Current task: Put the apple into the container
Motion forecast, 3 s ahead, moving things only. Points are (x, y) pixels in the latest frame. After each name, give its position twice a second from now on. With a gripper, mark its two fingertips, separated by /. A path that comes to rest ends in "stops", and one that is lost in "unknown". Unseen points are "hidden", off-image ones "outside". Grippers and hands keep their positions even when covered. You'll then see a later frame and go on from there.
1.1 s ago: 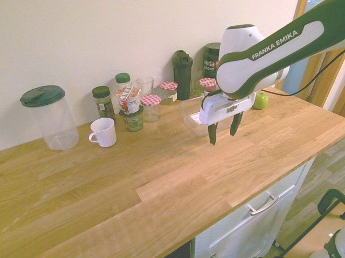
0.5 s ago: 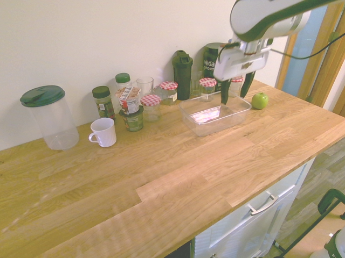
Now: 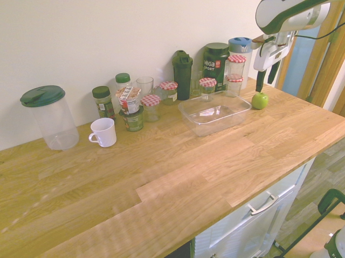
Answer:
green apple: (260, 101) (260, 101) (260, 101) (260, 98) (250, 98) (228, 103) (215, 106)
robot gripper: (259, 92)/(270, 84) (260, 98)/(270, 90) (255, 104)/(266, 96) (255, 106)/(266, 98) (245, 106)/(256, 97) (223, 112)/(234, 102) (210, 116)/(221, 105)

